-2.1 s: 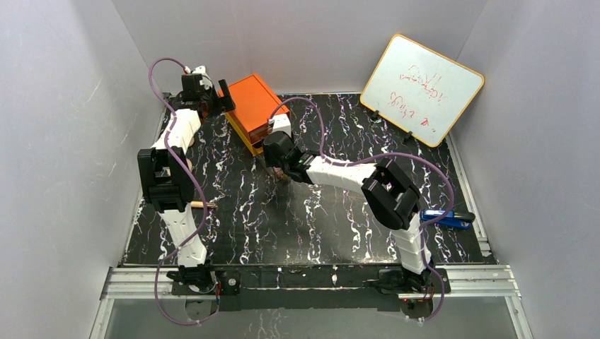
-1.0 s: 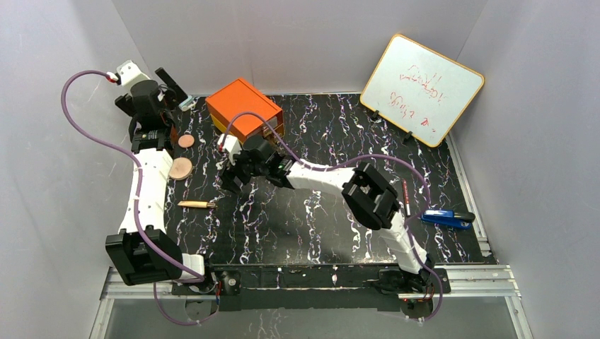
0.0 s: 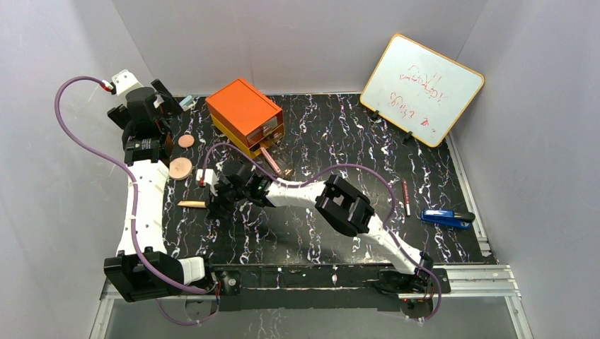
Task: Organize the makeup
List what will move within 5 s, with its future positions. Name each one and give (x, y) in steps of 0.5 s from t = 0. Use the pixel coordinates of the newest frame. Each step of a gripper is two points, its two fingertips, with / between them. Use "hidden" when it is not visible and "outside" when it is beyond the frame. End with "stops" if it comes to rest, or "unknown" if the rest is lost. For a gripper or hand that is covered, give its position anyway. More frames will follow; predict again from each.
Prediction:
beige makeup tube: (198, 204) (198, 204) (196, 205) (214, 196) (258, 128) (271, 136) (274, 146) (276, 156) stops
robot's left gripper: (140, 120)/(166, 101) (138, 121)/(164, 102) (138, 122)/(164, 104) (142, 123)/(168, 104) (150, 122)/(175, 104) (159, 127)/(183, 110) (170, 141)/(193, 125) (171, 143)/(194, 127) stops
robot's right gripper: (206, 217)/(209, 202) (206, 212)/(209, 199) (204, 207)/(204, 204) (224, 195)/(225, 193) (262, 134)/(265, 131) (280, 142)/(283, 140) (281, 149)/(283, 147) (279, 158)/(281, 156) (272, 158)/(277, 153) (279, 147)/(294, 138) (298, 166)/(316, 158)

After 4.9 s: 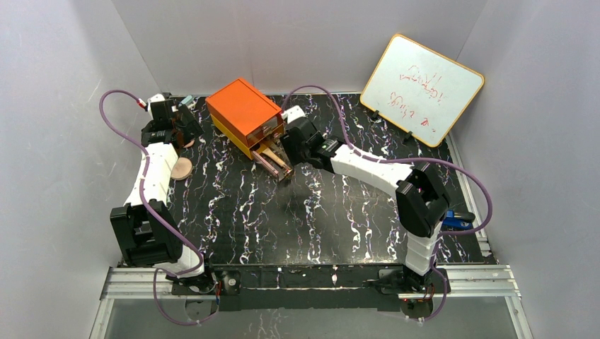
clear drawer with pink tube: (273, 162) (271, 161) (263, 152) (257, 146) (251, 141) (248, 138) stops
beige makeup tube: (275, 159) (274, 158) (265, 152) (260, 147) hidden hidden hidden hidden hidden hidden hidden
robot's left gripper: (174, 145)/(196, 130) (174, 147)/(197, 132) (174, 147)/(197, 132) (174, 147)/(196, 132) (173, 147)/(195, 132) (173, 147)/(195, 132) (172, 148)/(194, 132) (172, 148)/(195, 132) (173, 148)/(195, 133) (173, 152)/(196, 140) (175, 157)/(197, 147)
robot's right gripper: (292, 154)/(309, 146) (298, 177)/(315, 169) (282, 169)/(299, 163) (272, 162)/(289, 159) (266, 158)/(283, 156) (258, 150)/(275, 156) (266, 147)/(284, 152) (274, 155)/(291, 145) (272, 151)/(287, 140) (270, 145)/(285, 134) (268, 140)/(282, 130)

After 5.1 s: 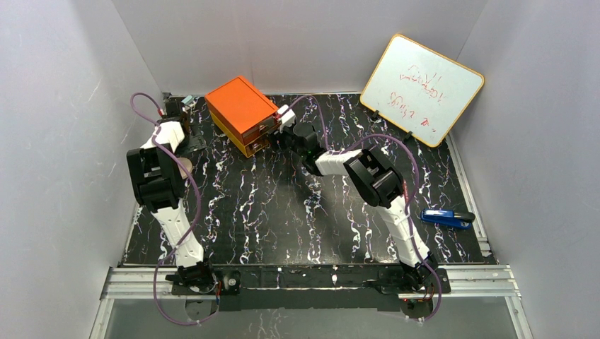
clear drawer: (261, 129) (259, 127) (259, 127) (260, 128) (260, 128) (265, 133) (273, 142) (278, 148) stops
robot's left gripper: (176, 160)/(198, 151) (176, 160)/(198, 151) (177, 161)/(199, 152) (177, 161)/(199, 152) (177, 161)/(199, 152) (177, 161)/(199, 152) (176, 150)/(197, 141) (179, 148)/(200, 138) (189, 143)/(190, 143) (187, 147)/(191, 145) (181, 132)/(185, 130)
robot's right gripper: (266, 135)/(280, 125) (264, 133)/(276, 124) (265, 136)/(277, 127) (267, 142)/(279, 134) (267, 138)/(279, 130) (269, 134)/(277, 128) (280, 145)/(289, 139) (283, 155)/(292, 150) (288, 161)/(299, 155) stops

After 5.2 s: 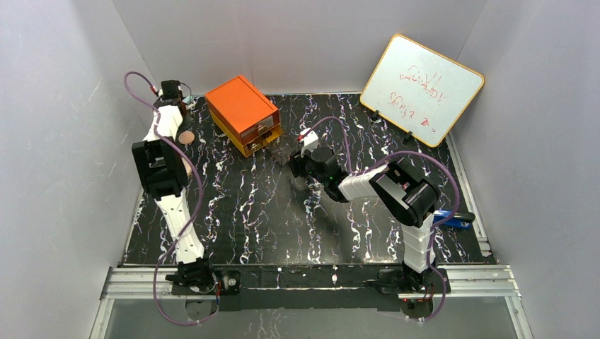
small round pink compact: (187, 138) (186, 138) (189, 134) (220, 137) (273, 172) (286, 187) stops
robot's left gripper: (182, 129)/(186, 128) (188, 138)/(188, 138) (186, 132)/(186, 132) (230, 141)/(230, 141) (280, 182)/(280, 182) (275, 183)/(295, 182) (213, 154)/(235, 144) (185, 183)/(201, 168) (183, 160)/(196, 150) (188, 166)/(196, 161) (189, 166)/(191, 164)
robot's right gripper: (288, 161)/(299, 155) (288, 157)/(300, 151) (289, 156)/(301, 149) (294, 144)/(310, 137) (300, 142)/(317, 135) (309, 150)/(327, 144) (303, 163)/(319, 154) (288, 176)/(301, 166) (282, 183)/(295, 173) (283, 173)/(295, 166) (283, 175)/(296, 168)

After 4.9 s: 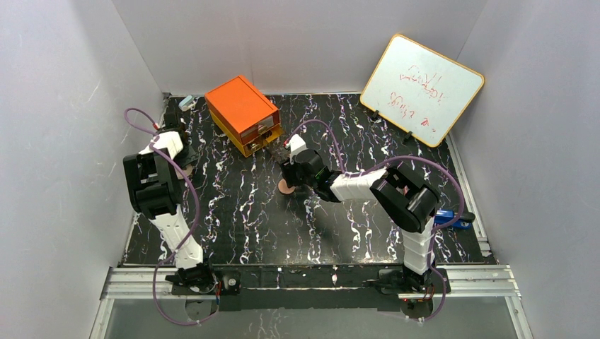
large round peach compact: (180, 169) (180, 168) (176, 159) (173, 142) (217, 135) (241, 133) (265, 132) (281, 134) (280, 134) (278, 139) (277, 145)
robot's left gripper: (188, 166)/(192, 164) (189, 165)/(189, 165) (185, 156)/(185, 156) (180, 138)/(180, 138) (223, 132)/(223, 132) (250, 133)/(250, 133) (273, 134)/(273, 134) (289, 135)/(289, 135) (291, 134)/(291, 134) (286, 138)/(286, 138) (285, 145)/(285, 145)
robot's right gripper: (283, 175)/(295, 168) (284, 177)/(296, 171) (286, 180)/(299, 174) (286, 183)/(297, 178) (288, 187)/(298, 182) (292, 188)/(295, 186) (294, 187)/(294, 187) (294, 187)/(294, 187) stops

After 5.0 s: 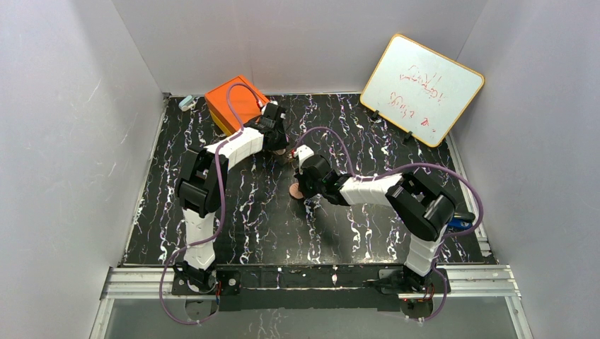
small round pink compact: (297, 191) (295, 163) (290, 148) (277, 139) (279, 142) (279, 142) (279, 142) (279, 142) (279, 142) (279, 141) (276, 139)
robot's left gripper: (284, 145)/(285, 145) (277, 142)/(295, 137) (271, 119)/(294, 112) (243, 104)/(269, 97) (210, 103)/(238, 95) (200, 114)/(228, 106) (199, 115)/(226, 108) (202, 119)/(228, 112) (207, 120)/(233, 113) (210, 124)/(235, 118) (211, 125)/(236, 117)
robot's right gripper: (300, 187)/(300, 187) (298, 155)/(298, 155) (293, 146)/(293, 146) (279, 135)/(279, 135) (282, 143)/(282, 143) (283, 141)/(283, 141) (277, 145)/(289, 139) (278, 127)/(294, 119) (288, 139)/(311, 134) (297, 153)/(320, 153) (291, 151)/(313, 152)

